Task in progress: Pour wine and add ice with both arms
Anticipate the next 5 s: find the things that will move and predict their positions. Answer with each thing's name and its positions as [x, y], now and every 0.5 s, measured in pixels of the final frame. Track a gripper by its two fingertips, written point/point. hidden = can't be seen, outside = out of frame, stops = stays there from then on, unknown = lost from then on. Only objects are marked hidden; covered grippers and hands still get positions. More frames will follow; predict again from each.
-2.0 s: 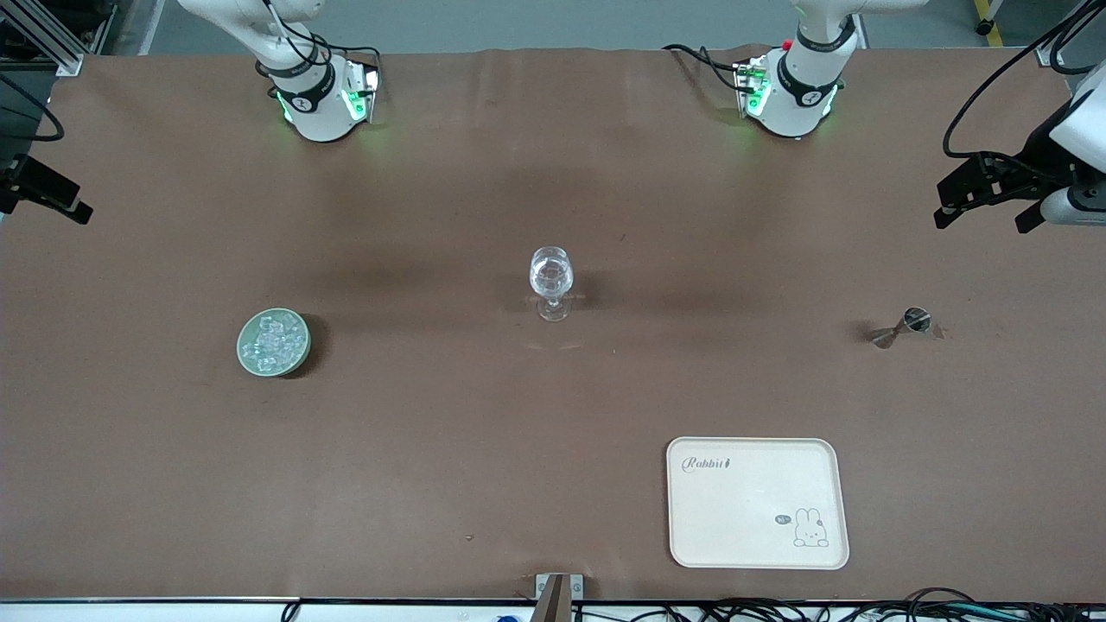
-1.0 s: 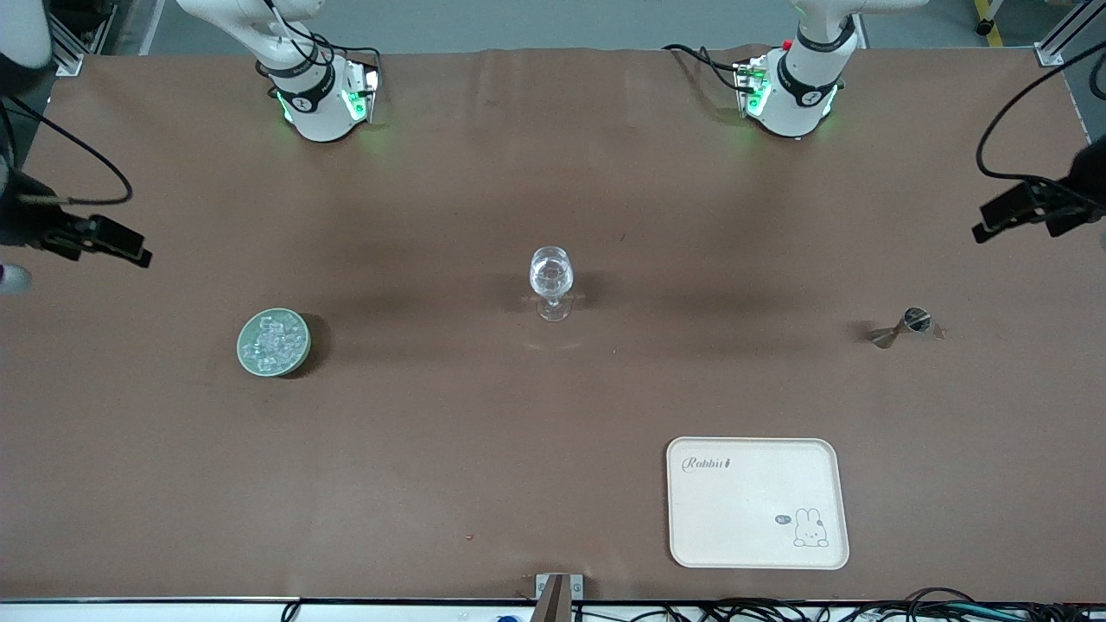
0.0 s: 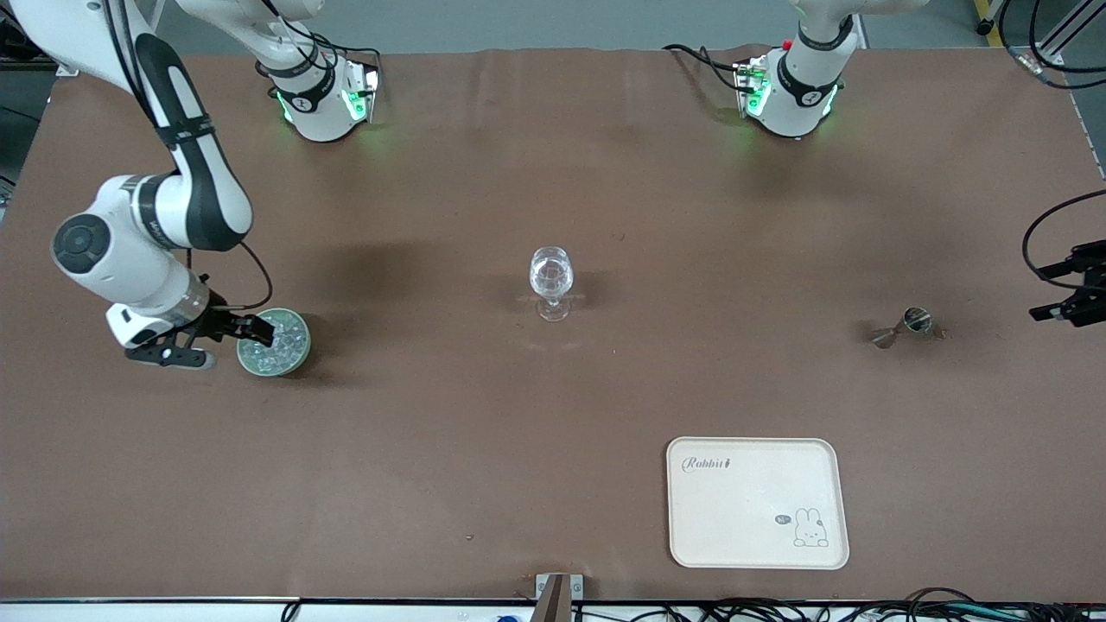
clear ice cube: [276, 335] [276, 335] [276, 335] [276, 335] [276, 335] [276, 335] [276, 335] [269, 336] [230, 341] [188, 330] [140, 294]
robot's left gripper: [1029, 316]/[1033, 279] [968, 327]/[966, 287] [939, 329]/[931, 289] [913, 336]/[903, 294] [912, 340]/[901, 298] [915, 344]/[901, 303] [901, 348]/[888, 309] [890, 349]/[878, 311] [899, 347]/[886, 311] [905, 350]/[891, 315] [903, 356]/[889, 321]
robot's right gripper: [220, 337]/[266, 342] [237, 332]/[280, 336] [245, 337]/[283, 341] [250, 337]/[283, 341] [256, 338]/[281, 340] [258, 338]/[279, 340] [264, 338]/[276, 339] [262, 336]/[273, 338] [234, 342]/[246, 343] [166, 326]/[181, 327] [87, 251]/[104, 252]

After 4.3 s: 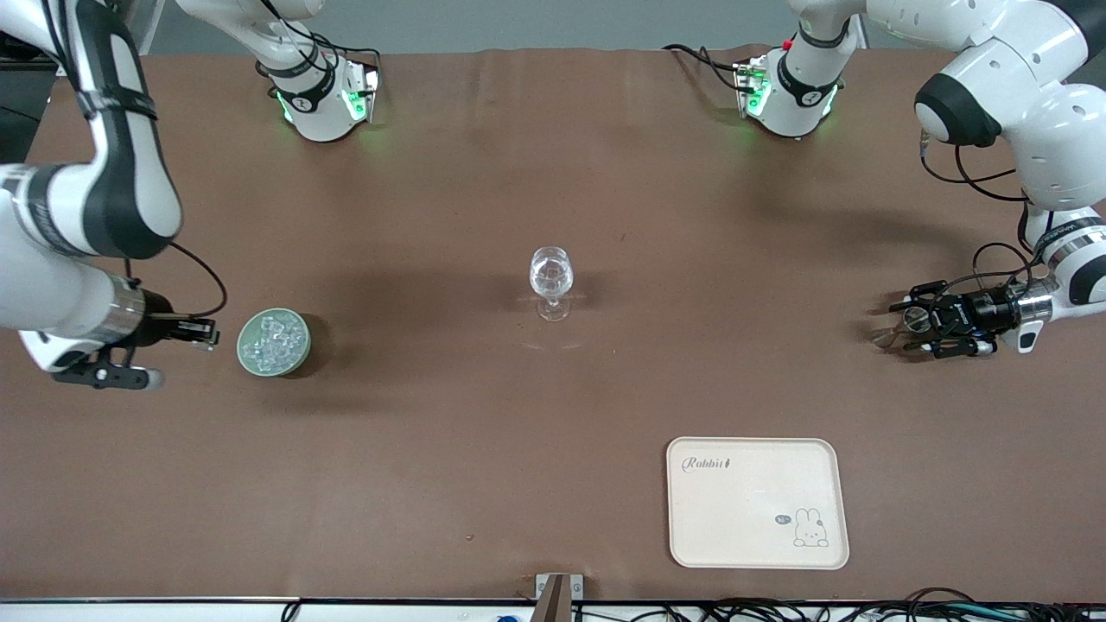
steel jigger: [902, 327] [902, 328] [901, 330] [900, 332] [902, 326] [900, 320] [853, 301] [799, 287] [732, 282] [662, 279] [610, 276]
clear ice cube: [207, 344] [160, 309] [112, 274] [64, 238] stops
robot's left gripper: [905, 347]/[891, 311] [905, 355]/[891, 320] [899, 352]/[888, 326] [893, 341]/[889, 330] [909, 338]/[905, 327] [892, 327]/[888, 315] [842, 315]/[840, 303] [781, 298]/[781, 285] [718, 290]/[720, 277] [643, 291]/[645, 278] [599, 290]/[601, 278]
robot's right gripper: [199, 336]/[212, 337] [119, 284]/[135, 285] [66, 221]/[84, 223] [68, 230]/[85, 231] stops

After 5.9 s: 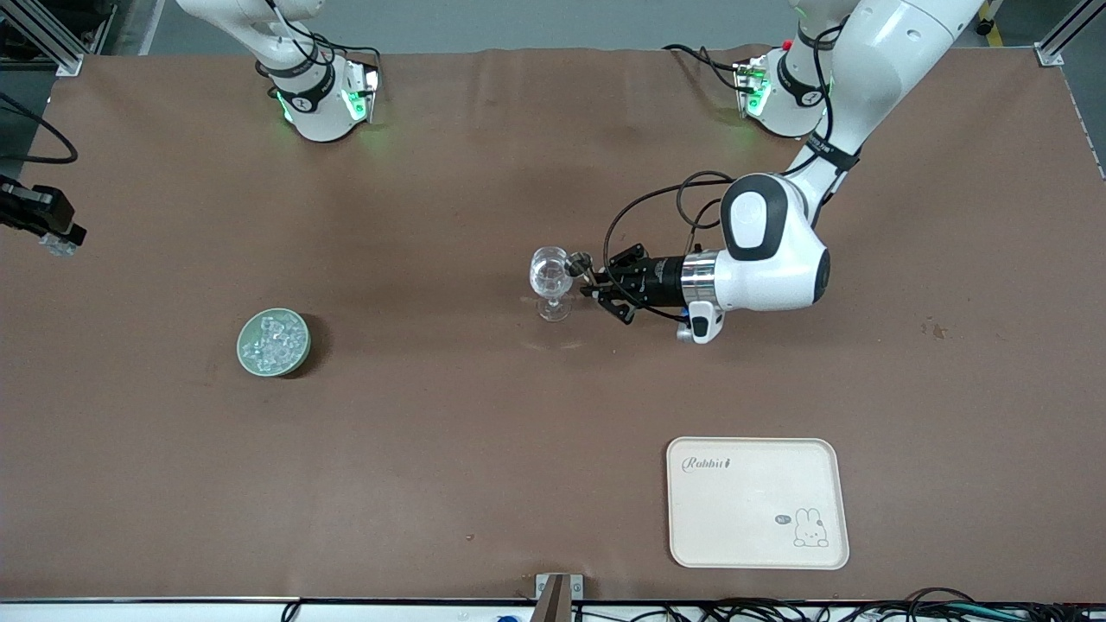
steel jigger: [581, 270] [570, 267] [565, 266] [565, 264] [564, 263] [564, 261] [567, 257] [595, 254] [691, 263] [804, 279] [863, 292]
clear ice cube: [57, 244] [57, 244] [57, 244] [57, 244] [57, 244] [57, 244] [59, 244] [86, 244] [197, 228] [338, 227] [456, 242]
robot's left gripper: [581, 290]/[584, 280] [577, 290]/[581, 280] [575, 290]/[579, 281] [574, 286]/[579, 277] [576, 287]/[581, 277] [572, 284]/[577, 275] [575, 284]/[580, 274] [597, 278]/[602, 268] [672, 282]/[677, 272] [805, 290]/[807, 280] [864, 303]/[863, 293]
robot's right gripper: [64, 236]/[82, 238] [64, 236]/[82, 238] [64, 236]/[82, 238] [64, 236]/[82, 238] [64, 236]/[82, 238] [64, 236]/[82, 238] [64, 236]/[82, 238] [81, 237]/[98, 238] [192, 225]/[208, 228] [327, 219]/[343, 222] [459, 239]/[473, 242]

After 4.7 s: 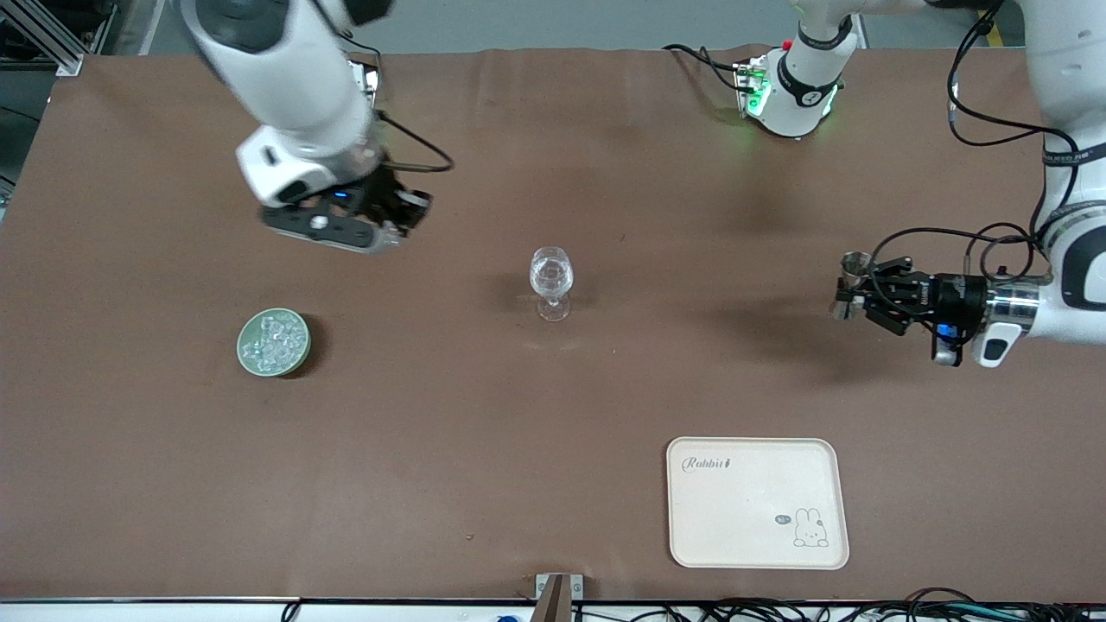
steel jigger: [849, 285] [874, 296] [889, 305] [884, 313] [887, 321] [888, 323] [890, 345] [866, 377] [840, 414] [826, 449] [798, 479]
clear ice cube: [394, 233] [499, 247] [552, 265] [556, 270] [555, 273] stops
robot's left gripper: [837, 294]/[838, 284] [865, 308]/[864, 299] [878, 313]/[875, 304] [874, 324]/[870, 315] [878, 333]/[875, 323] [879, 335]/[875, 325] [885, 355]/[881, 344] [864, 387]/[860, 376] [826, 423]/[822, 411] [815, 464]/[810, 452] [786, 494]/[780, 482]
robot's right gripper: [387, 227]/[402, 230] [487, 244]/[501, 248] [521, 251]/[534, 254] [532, 260]/[545, 263] [539, 255]/[551, 257] [539, 256]/[552, 259] [537, 255]/[554, 259] [527, 255]/[563, 262] [482, 262]/[538, 279] [350, 256]/[412, 282] [182, 285]/[248, 316]

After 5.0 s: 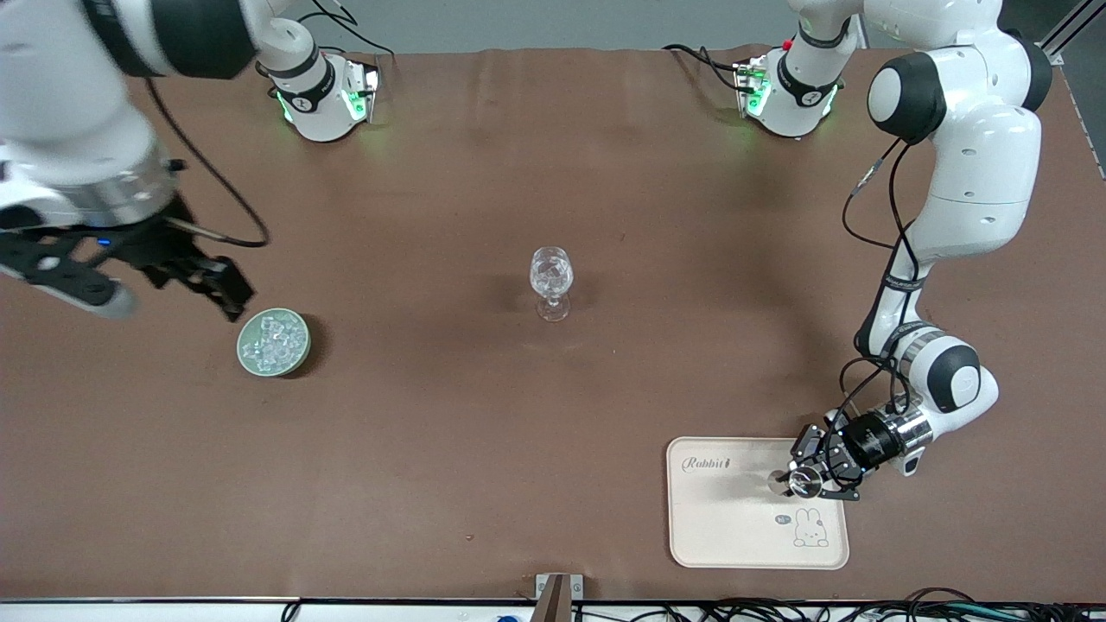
steel jigger: [795, 482] [785, 489] [765, 491] stops
robot's left gripper: [786, 496]/[779, 485] [777, 503]/[769, 491] [755, 502]/[748, 491] [762, 510]/[749, 491] [783, 521]/[750, 475] [815, 518]/[783, 467] [890, 479]/[864, 426] [943, 443]/[925, 395] [975, 393]/[987, 370] [984, 334]/[1037, 340] [940, 282]/[1010, 291]
robot's right gripper: [164, 284]/[231, 315] [37, 269]/[112, 296] outside/[61, 279] outside/[53, 283] outside/[52, 284] outside/[50, 283] outside/[45, 282] outside/[46, 282] stops

